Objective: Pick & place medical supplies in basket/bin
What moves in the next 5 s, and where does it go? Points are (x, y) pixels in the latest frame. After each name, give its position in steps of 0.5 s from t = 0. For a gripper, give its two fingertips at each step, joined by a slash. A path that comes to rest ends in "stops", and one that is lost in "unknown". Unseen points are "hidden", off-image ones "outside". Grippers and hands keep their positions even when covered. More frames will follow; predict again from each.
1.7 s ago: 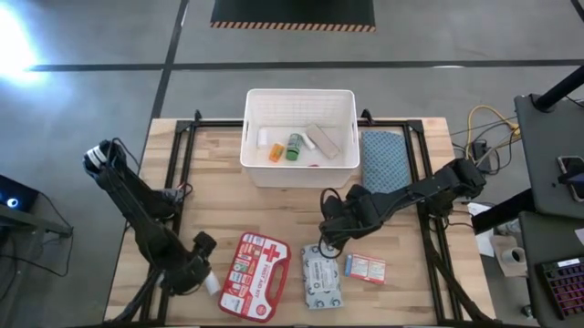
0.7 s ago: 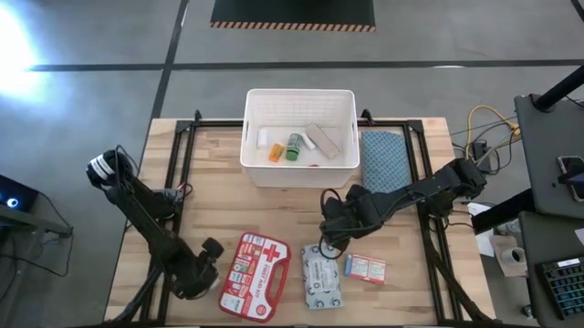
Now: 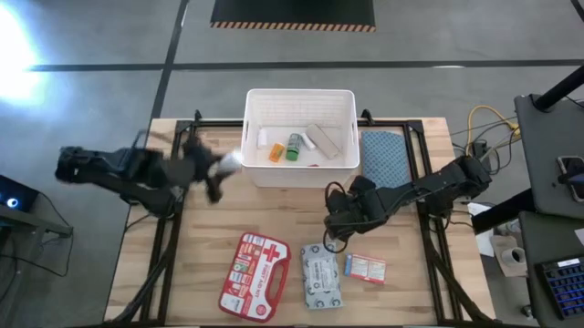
white pill bottle: (229, 162) hidden hidden (292, 132) stops
small red and blue box: (365, 269) (365, 269) (365, 269) (365, 269) (365, 269) (365, 269) (364, 269) (351, 246) (343, 230) stops
robot's left gripper: (230, 159)/(235, 169) (272, 113)/(277, 121) (272, 115)/(280, 130) (250, 133)/(258, 149) (229, 166)/(235, 178) (232, 170)/(239, 181) (239, 190)/(242, 203) (239, 236)/(239, 250) (236, 241)/(236, 256) (250, 227)/(252, 236) (254, 220)/(254, 220)
robot's right gripper: (336, 215)/(348, 194) (336, 212)/(349, 192) (338, 215)/(351, 194) (347, 242)/(359, 221) (359, 280)/(363, 256) (366, 275)/(369, 252) (365, 274)/(370, 252) (347, 241)/(363, 227) (331, 227)/(350, 216) (357, 243)/(371, 242) (368, 248)/(368, 248)

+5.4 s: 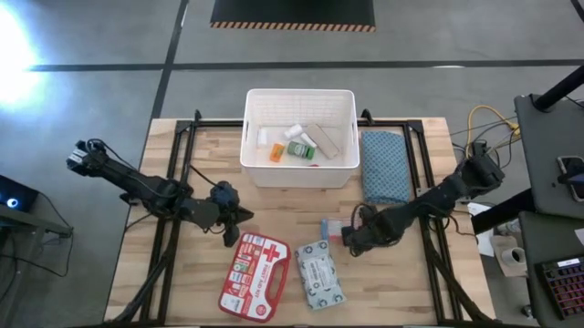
small red and blue box: (340, 230) (311, 212) (308, 212) (297, 206) (297, 206) (297, 207) (293, 208) (276, 216) stops
robot's left gripper: (254, 215)/(254, 215) (249, 211)/(249, 211) (247, 209)/(247, 209) (244, 208)/(244, 208) (248, 208)/(248, 208) (263, 211)/(263, 211) (255, 214)/(255, 214) (251, 217)/(251, 217) (256, 211)/(260, 215) (257, 216)/(261, 220) (256, 217)/(261, 221)
robot's right gripper: (361, 238)/(361, 238) (325, 218)/(325, 218) (334, 218)/(334, 218) (290, 225)/(290, 225) (309, 214)/(309, 214) (312, 205)/(312, 205) (311, 214)/(311, 214) (290, 218)/(290, 218) (284, 229)/(293, 227) (278, 225)/(289, 227) (266, 206)/(276, 207)

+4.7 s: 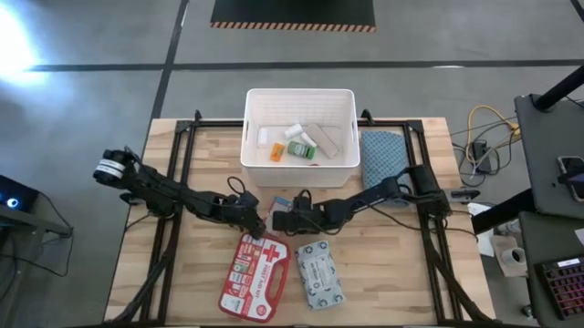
small red and blue box: (278, 217) (276, 215) (273, 213) (272, 212) (273, 212) (271, 212) (268, 212) (264, 211) (260, 208) stops
robot's left gripper: (257, 217)/(261, 221) (256, 217)/(260, 221) (254, 216)/(258, 221) (248, 206)/(253, 210) (259, 215)/(263, 220) (257, 216)/(261, 221) (255, 217)/(259, 221) (252, 216)/(256, 221) (238, 201)/(243, 206) (239, 205)/(243, 209) (243, 209)/(247, 213)
robot's right gripper: (277, 221)/(287, 222) (266, 208)/(275, 208) (248, 215)/(253, 212) (272, 218)/(282, 217) (279, 217)/(290, 217) (271, 218)/(281, 218) (265, 216)/(275, 215) (255, 213)/(264, 211) (258, 213)/(264, 212) (264, 218)/(272, 218) (265, 212)/(279, 212)

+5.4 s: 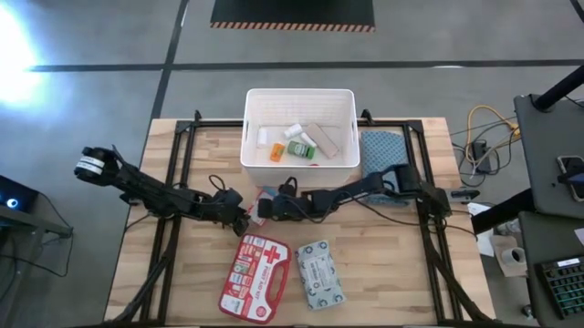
small red and blue box: (262, 206) (262, 205) (267, 204) (278, 181) (283, 151) (279, 156) (274, 162) stops
gray patterned packet: (319, 274) (319, 274) (319, 274) (319, 274) (319, 274) (319, 274) (319, 274) (319, 275) (318, 268) (316, 256) (319, 255)
red first aid kit: (255, 278) (255, 278) (255, 278) (255, 278) (255, 278) (255, 278) (255, 278) (255, 278) (255, 278) (250, 271) (241, 260)
robot's left gripper: (244, 213)/(248, 218) (248, 214)/(251, 218) (250, 216)/(253, 220) (234, 203)/(237, 207) (236, 202)/(239, 205) (236, 203)/(239, 207) (235, 220)/(238, 225) (235, 230)/(237, 236) (253, 240)/(253, 246) (272, 259)/(276, 266) (257, 230)/(260, 234)
robot's right gripper: (261, 213)/(274, 215) (260, 209)/(268, 209) (265, 212)/(265, 212) (278, 203)/(278, 203) (290, 136)/(292, 136) (288, 132)/(299, 127) (303, 227)/(314, 219) (325, 283)/(340, 273) (319, 286)/(333, 272) (319, 269)/(331, 254) (326, 269)/(338, 254)

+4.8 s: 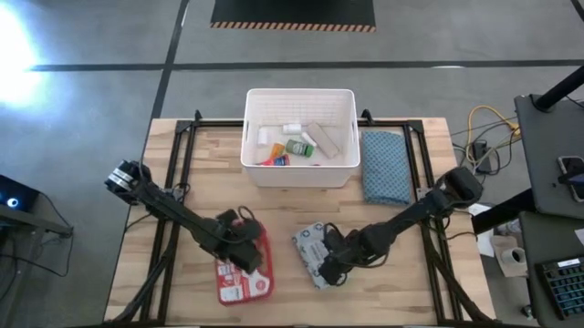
gray patterned packet: (318, 255) (320, 255) (319, 253) (315, 244) (322, 175) (322, 118) (302, 136) (297, 139) (297, 139) (297, 139) hidden
red first aid kit: (243, 261) (240, 259) (239, 259) (236, 258) (235, 258) (235, 258) (235, 258) (243, 255) (254, 252) (274, 200) (297, 131)
robot's left gripper: (249, 238)/(253, 245) (295, 229)/(297, 232) (301, 264)/(307, 272) (294, 256)/(300, 265) (295, 227)/(301, 237) (241, 222)/(248, 231) (191, 266)/(200, 272) (201, 262)/(210, 266) (210, 255)/(218, 259) (213, 236)/(219, 240) (226, 226)/(232, 231)
robot's right gripper: (325, 269)/(337, 254) (335, 257)/(347, 246) (327, 259)/(336, 251) (311, 264)/(317, 257) (312, 220)/(316, 215) (311, 134)/(325, 127) (308, 208)/(321, 191) (261, 247)/(274, 245) (254, 244)/(259, 242) (275, 198)/(277, 197) (320, 109)/(326, 108)

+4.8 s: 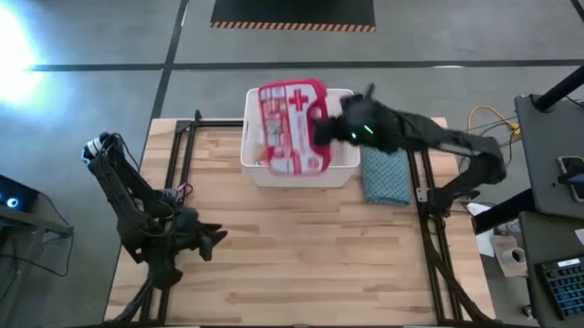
red first aid kit: (295, 127) (301, 136) (304, 140) stops
robot's left gripper: (222, 227)/(227, 232) (237, 231)/(244, 236) (263, 211)/(271, 218) (272, 191)/(275, 197) (237, 192)/(233, 199) (231, 184)/(227, 190) (225, 188)/(220, 194) (219, 169)/(219, 175) (232, 177)/(233, 181) (235, 180)/(237, 185) (236, 185)/(238, 189)
robot's right gripper: (314, 123)/(317, 122) (301, 119)/(310, 116) (334, 150)/(344, 134) (413, 202)/(412, 189) (404, 198)/(403, 187) (358, 231)/(349, 217) (387, 213)/(376, 197) (389, 212)/(380, 197) (375, 214)/(371, 198) stops

